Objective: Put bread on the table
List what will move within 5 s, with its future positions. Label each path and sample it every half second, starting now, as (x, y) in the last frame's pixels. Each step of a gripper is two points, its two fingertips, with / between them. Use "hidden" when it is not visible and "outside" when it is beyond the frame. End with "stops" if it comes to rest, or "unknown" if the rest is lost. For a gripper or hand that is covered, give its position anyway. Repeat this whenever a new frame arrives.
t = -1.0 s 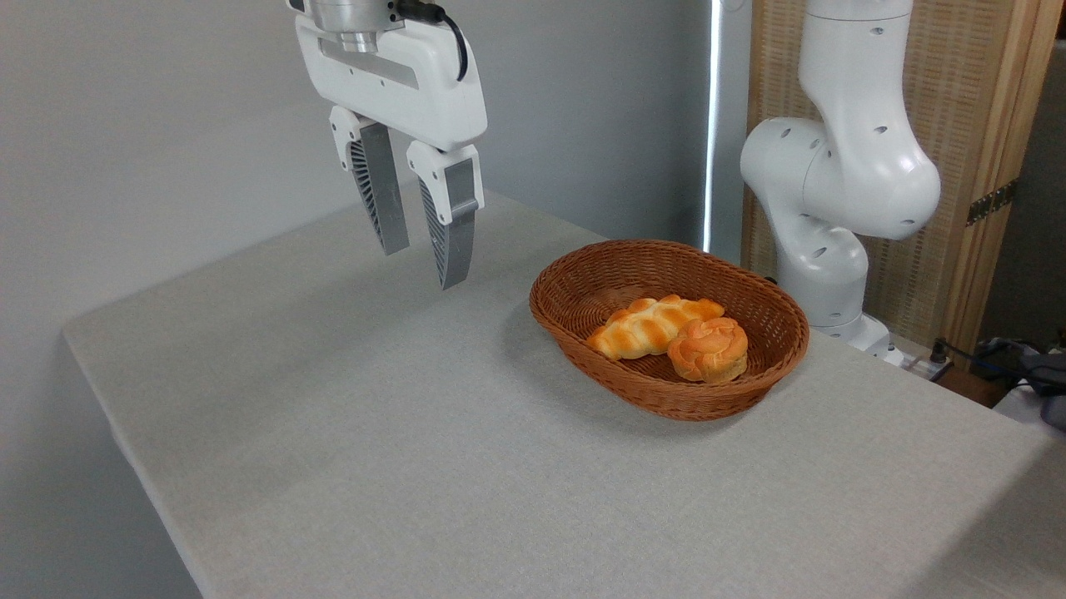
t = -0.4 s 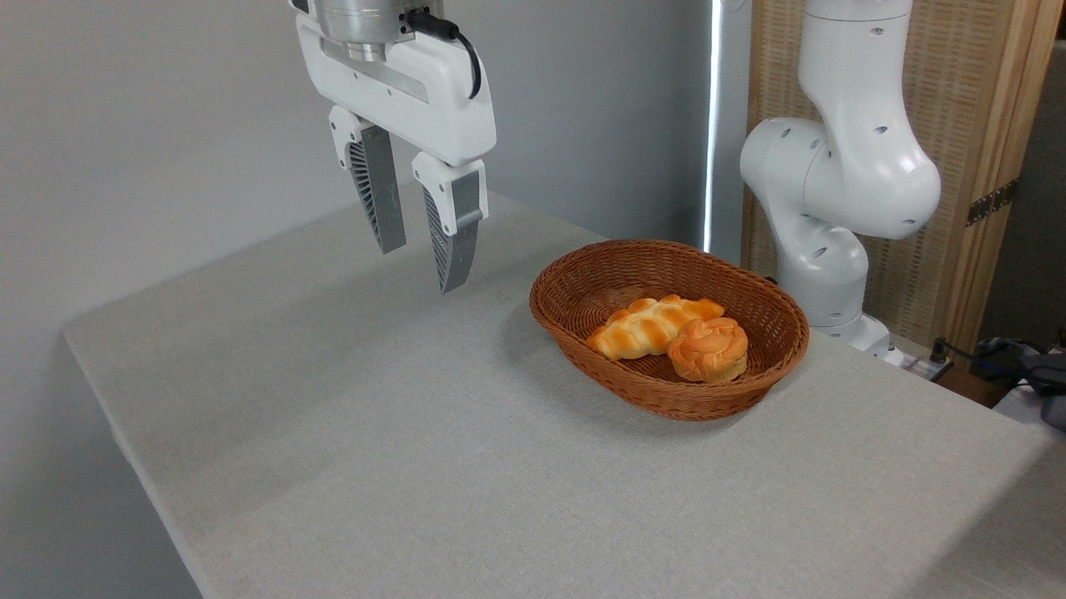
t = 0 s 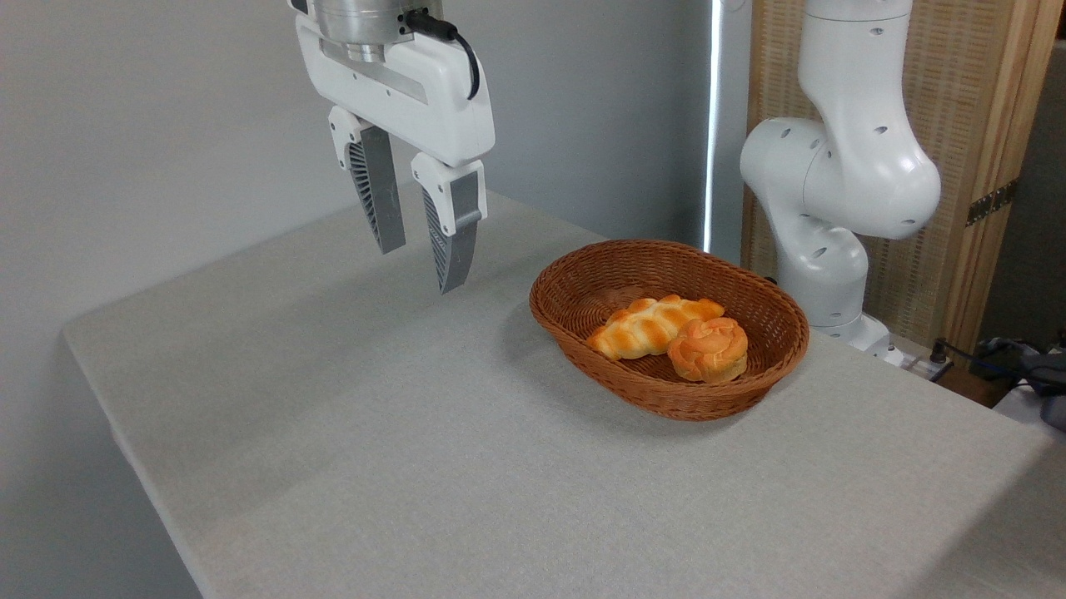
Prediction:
robot gripper: (393, 250)/(451, 289) (401, 253)/(460, 293) (511, 233)/(561, 273) (579, 253)/(616, 286) (620, 274)/(643, 306) (636, 290)/(657, 323) (635, 309)/(654, 342) (631, 321)/(646, 353) (627, 324)/(642, 356) (625, 327)/(636, 355) (625, 330)/(632, 349)

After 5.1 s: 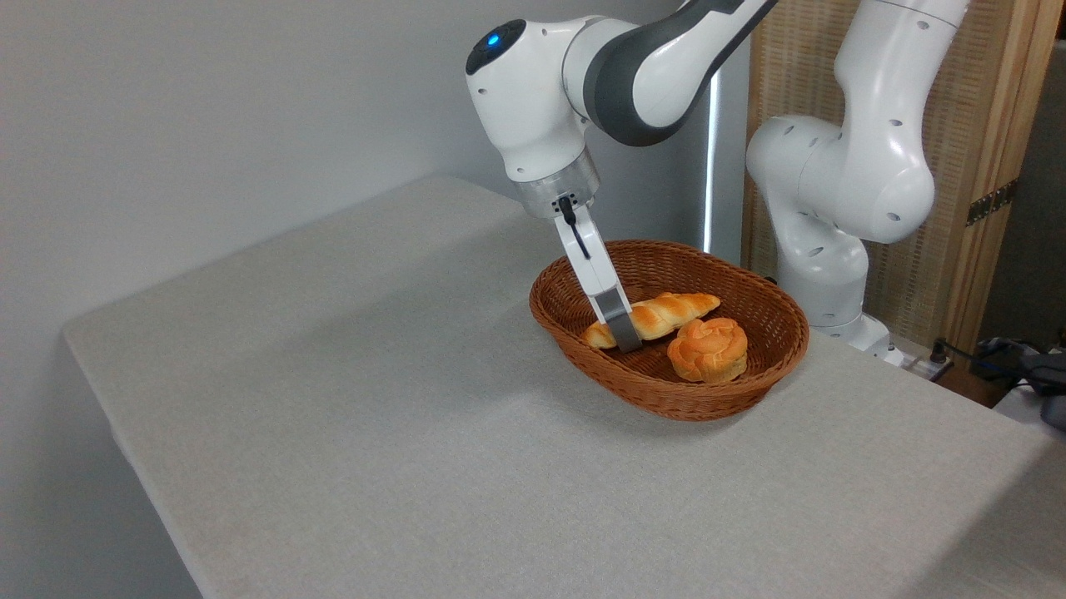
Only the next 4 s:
golden croissant: (650, 318) (643, 311) (590, 279) (502, 279) (358, 364) (343, 397) (344, 415) (350, 446) (350, 446)
robot gripper: (625, 331)/(631, 348) (613, 319)/(620, 336) (564, 280)/(570, 295) (481, 280)/(483, 294) (338, 362)/(336, 378) (326, 390)/(322, 411) (327, 389)/(324, 420) (340, 350)/(348, 394) (376, 285)/(428, 324)

